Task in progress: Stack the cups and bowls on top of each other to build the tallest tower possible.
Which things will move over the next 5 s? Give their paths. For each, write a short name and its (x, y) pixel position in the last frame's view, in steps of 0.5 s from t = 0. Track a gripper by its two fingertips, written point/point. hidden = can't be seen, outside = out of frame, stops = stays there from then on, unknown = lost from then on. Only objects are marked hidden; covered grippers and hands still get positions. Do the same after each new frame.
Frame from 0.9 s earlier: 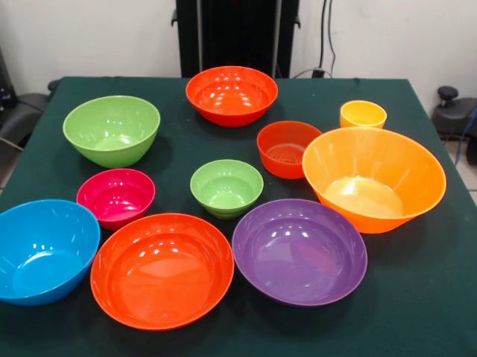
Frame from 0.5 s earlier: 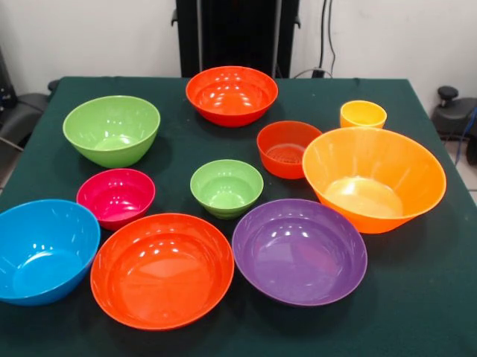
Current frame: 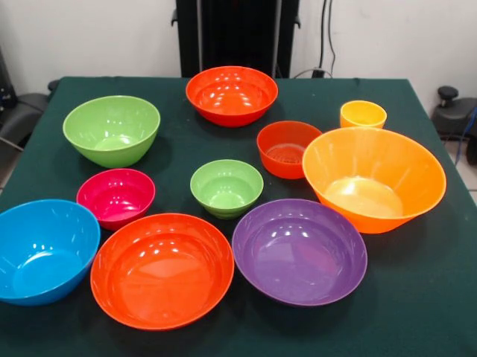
gripper: outside outside outside outside outside outside outside outside outside outside (322, 18)/(300, 13)

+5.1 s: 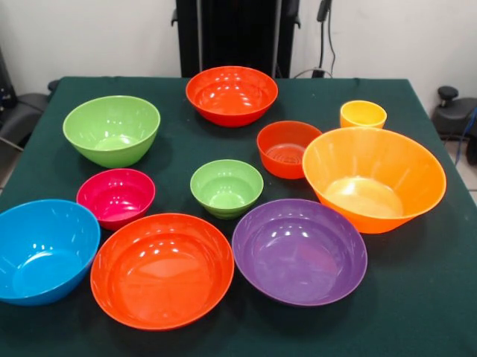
gripper: (319, 20)/(297, 16) (306, 25)/(285, 20) (289, 27)/(268, 22) (279, 28)/(259, 22) (272, 29)/(253, 22) (275, 38)/(256, 32) (270, 58)/(250, 52) (263, 65)/(243, 58) (268, 66)/(248, 59) (280, 69)/(259, 62) (286, 70)/(265, 63)

